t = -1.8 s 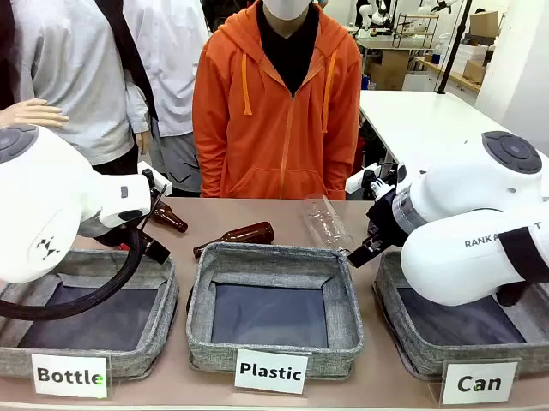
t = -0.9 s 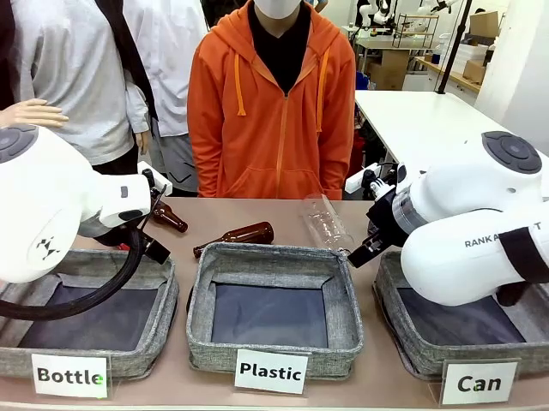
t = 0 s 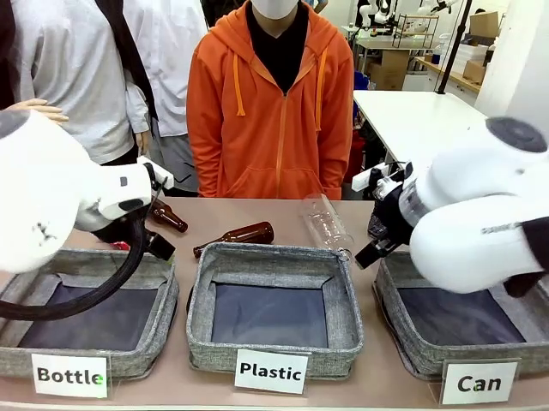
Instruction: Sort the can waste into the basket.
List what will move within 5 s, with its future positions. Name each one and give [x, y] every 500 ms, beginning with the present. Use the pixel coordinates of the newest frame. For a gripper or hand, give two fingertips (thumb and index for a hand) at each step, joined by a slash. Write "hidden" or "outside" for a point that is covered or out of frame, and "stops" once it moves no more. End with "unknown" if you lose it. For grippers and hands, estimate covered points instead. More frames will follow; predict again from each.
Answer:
small plastic bottle with pink label: hidden [453, 221] [453, 221] [453, 221] [453, 221] [453, 221] [452, 217] [403, 208] [344, 235] [305, 305] [305, 316]
hand on the right: outside outside outside [301, 191]/[306, 202] [356, 164]/[362, 172] [427, 162]/[450, 170] [438, 205]/[464, 213] [387, 199]/[416, 217] [329, 225]/[364, 250] [295, 292]/[333, 317] [286, 191]/[297, 201]
robot's left gripper: [172, 259]/[139, 244] [97, 206]/[69, 214] outside outside outside [13, 203]/outside [85, 224]/[51, 213] [91, 224]/[57, 213] [98, 232]/[79, 211] [83, 239]/[101, 209] [87, 227]/[126, 205]
robot's right gripper: [392, 246]/[361, 262] [462, 223]/[435, 213] outside outside stops

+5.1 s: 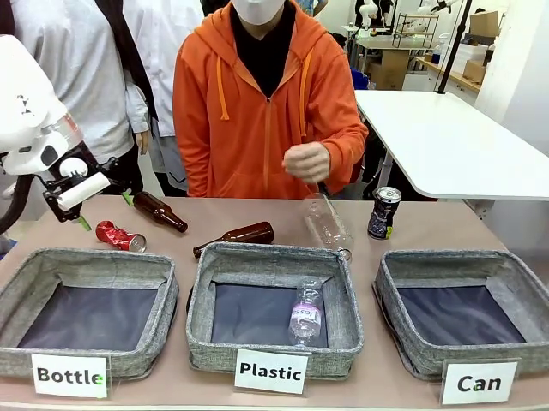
crushed red can: [120, 237] [120, 237] [120, 237] [120, 237] [121, 238] [114, 233] [96, 217] [77, 201] [66, 190] [86, 198] [105, 206]
large clear plastic bottle: [327, 226] [327, 226] [327, 226] [327, 226] [327, 226] [326, 225] [323, 218] [319, 211] [311, 214] [282, 259] [254, 304]
hand on the right: [284, 164]/[288, 170] [305, 200]/[311, 206] outside outside [305, 193]/[310, 202] [294, 164]/[298, 179] [296, 172]/[308, 180] [297, 180]/[319, 181] [294, 193]/[321, 190] [277, 222]/[293, 225] [260, 252]/[265, 261]
robot's left gripper: [89, 227]/[129, 205] [86, 231]/[126, 210] [77, 248]/[116, 228] [89, 250]/[126, 231] [105, 252]/[129, 239] [108, 250]/[121, 244] [109, 246]/[119, 241] [102, 213]/[110, 206] [46, 205]/[57, 195] [37, 211]/[47, 199] [105, 220]/[115, 209]

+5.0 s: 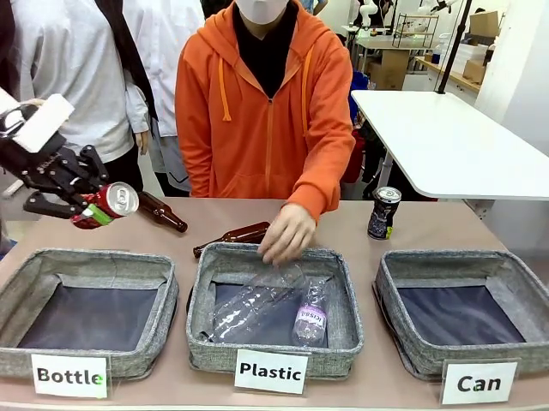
crushed red can: [105, 206] [166, 221] [227, 237] [289, 252] [350, 267] [411, 282] [473, 297] [453, 294] [441, 320] stops
brown glass bottle: [159, 212] [159, 212] [159, 212] [159, 212] [159, 212] [159, 212] [159, 212] [159, 212] [146, 190] [101, 220] [92, 249]
hand on the left: outside outside outside outside outside outside outside [172, 210]/[160, 226] [157, 193]/[149, 208] [122, 220]/[115, 239] [143, 213]/[137, 228]
robot's left gripper: [105, 220]/[115, 209] [90, 207]/[99, 196] [288, 213]/[292, 203] [447, 198]/[444, 188] [504, 275]/[498, 265] [494, 260]/[484, 241] [495, 273]/[479, 241] [482, 268]/[463, 236] [449, 226]/[412, 208] [377, 200]/[345, 184] [315, 204]/[289, 188]

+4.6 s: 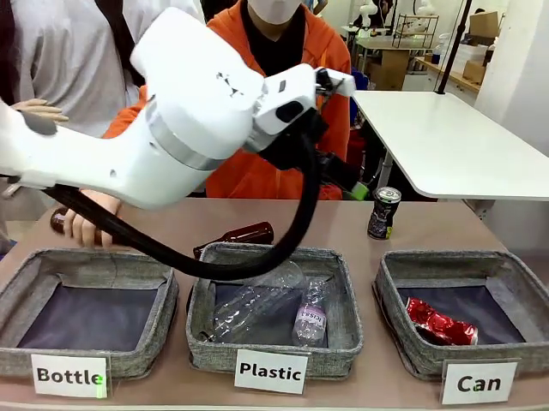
brown glass bottle: [91, 229] [92, 254] [93, 279] [93, 299] stops
brown glass bottle: [238, 239] [238, 239] [238, 239] [238, 239] [238, 239] [238, 239] [238, 239] [238, 239] [238, 239] [229, 230] [194, 230]
hand on the left: [114, 228]/[107, 247] [151, 209]/[144, 223] [188, 190]/[181, 199] [217, 176]/[211, 180] outside outside outside [229, 184]/[232, 191] [247, 210]/[253, 222] [245, 222]/[254, 237] [212, 225]/[218, 243]
robot's left gripper: [364, 195]/[332, 180] [312, 206]/[286, 190] [315, 208]/[289, 192] [282, 200]/[261, 191] [107, 144]/[114, 166] outside outside stops
robot's right gripper: outside outside outside outside [541, 259]/outside [520, 229]/[539, 168] [518, 232]/[540, 169] [517, 233]/[540, 170] [492, 241]/[494, 195] [455, 224]/[431, 216] [456, 218]/[427, 222]

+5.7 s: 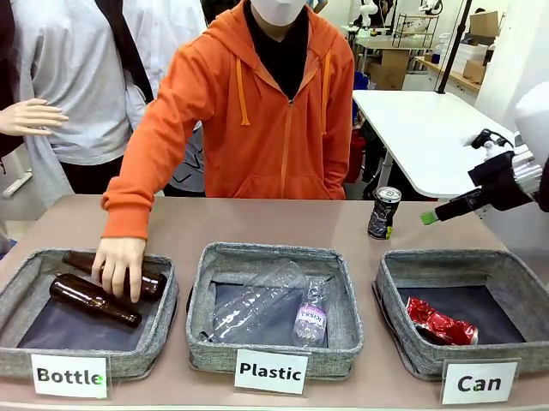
dented black can: [383, 213] [383, 213] [383, 213] [383, 213] [383, 213] [382, 213] [380, 213] [392, 206] [412, 203] [453, 229] [493, 254]
brown glass bottle: [93, 300] [68, 315] [61, 320] [68, 317] [75, 315] [79, 314] stops
brown glass bottle: [118, 275] [120, 292] [114, 300] [109, 307] [114, 304] [116, 302] stops
hand on the left: [137, 274]/[135, 301] [150, 253]/[138, 281] [184, 205]/[177, 219] [213, 193]/[208, 200] outside outside outside outside outside outside outside
robot's right gripper: [444, 212]/[423, 218] [421, 214]/[405, 222] [410, 219]/[395, 228] [403, 215]/[386, 223] [393, 213]/[376, 221] [378, 218]/[374, 219] [380, 215]/[373, 218] [382, 213]/[375, 215] [411, 203]/[409, 205] [472, 237]/[475, 249] [488, 242]/[504, 268]

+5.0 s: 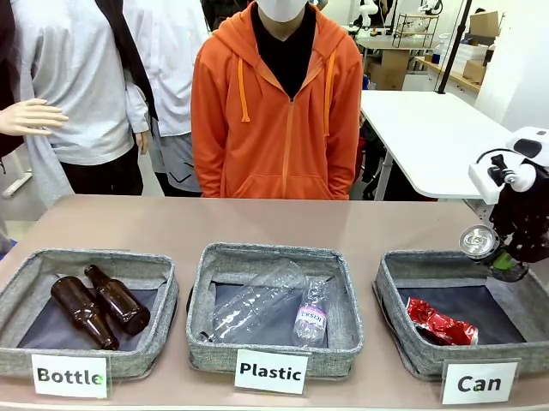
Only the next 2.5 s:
dented black can: [493, 254] [483, 271] [473, 288] [465, 301] stops
robot's right gripper: [488, 242]/[504, 268] [490, 242]/[510, 274] [480, 238]/[491, 266] [459, 212]/[457, 203] [455, 192]/[458, 160] [455, 200]/[456, 172]

